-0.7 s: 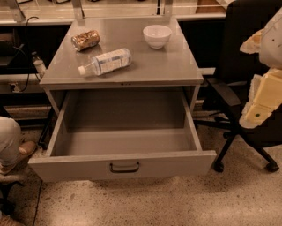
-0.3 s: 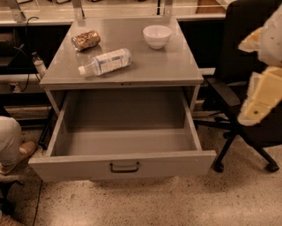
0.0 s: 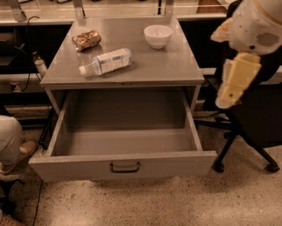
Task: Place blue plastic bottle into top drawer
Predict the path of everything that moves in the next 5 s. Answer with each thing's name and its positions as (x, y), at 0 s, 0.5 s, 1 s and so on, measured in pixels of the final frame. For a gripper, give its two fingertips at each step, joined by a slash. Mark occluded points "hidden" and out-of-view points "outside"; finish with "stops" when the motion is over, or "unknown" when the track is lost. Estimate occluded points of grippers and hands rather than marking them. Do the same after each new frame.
clear plastic bottle with blue and white label: (107, 63) (107, 63) (107, 63) (107, 63) (107, 63) (107, 63) (107, 63) (108, 62) (112, 60) (127, 57) (131, 71)
robot gripper with yellow fingers: (222, 105)/(213, 38) (172, 85)/(160, 29) (149, 76)/(135, 24) (140, 71)/(124, 21) (128, 67)/(111, 22) (120, 71)/(101, 33) (112, 75)/(98, 45) (108, 76)/(99, 55) (110, 71)/(105, 57) (125, 68)/(121, 54) (127, 83)/(124, 67)

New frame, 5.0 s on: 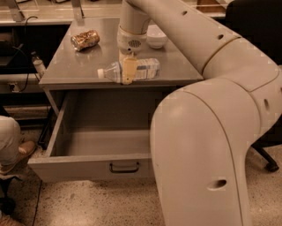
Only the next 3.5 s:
clear plastic bottle with blue and white label: (131, 71) (124, 77) (116, 93) (111, 111) (115, 118) (120, 123) (124, 126) (128, 127)
robot gripper with yellow fingers: (127, 83)/(124, 67) (120, 89)/(118, 73) (111, 105)/(110, 89) (105, 121)/(105, 105) (107, 128)/(109, 113) (112, 132)/(115, 118) (116, 134)/(119, 120) (118, 134)/(122, 121)

